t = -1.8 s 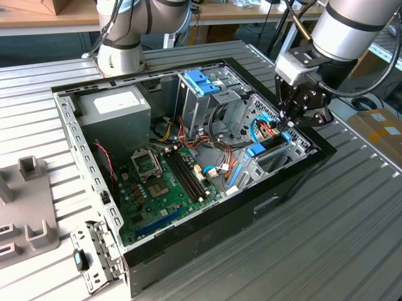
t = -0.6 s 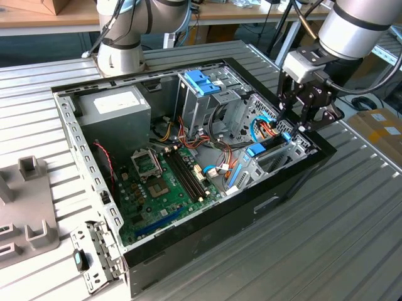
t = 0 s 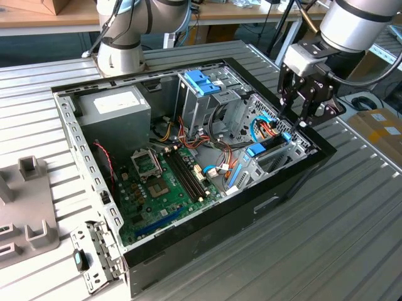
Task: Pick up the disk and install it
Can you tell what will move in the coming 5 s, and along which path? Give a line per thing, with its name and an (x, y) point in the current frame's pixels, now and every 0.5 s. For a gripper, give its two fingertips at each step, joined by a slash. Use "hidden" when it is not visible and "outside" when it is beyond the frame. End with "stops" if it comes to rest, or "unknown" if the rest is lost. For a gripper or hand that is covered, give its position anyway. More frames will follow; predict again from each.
gripper: (285, 116)/(297, 129) (283, 115)/(295, 128) (281, 115)/(294, 128) (280, 115)/(292, 128) (277, 116)/(289, 129) (274, 117)/(286, 130) (273, 117)/(285, 131) (273, 117)/(285, 131) (273, 117)/(285, 131) (273, 117)/(285, 131) (276, 121)/(281, 128)

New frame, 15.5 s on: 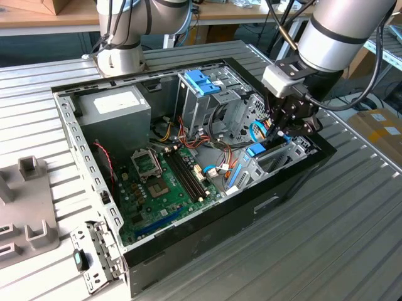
gripper: (274, 136)/(276, 138) (273, 137)/(275, 139) (272, 138)/(274, 140) (272, 138)/(274, 140) (271, 136)/(276, 142) (270, 135)/(277, 142) (271, 133)/(278, 140) (273, 130)/(279, 138) (274, 127)/(281, 134) (278, 130)/(279, 130) (282, 129)/(282, 129)

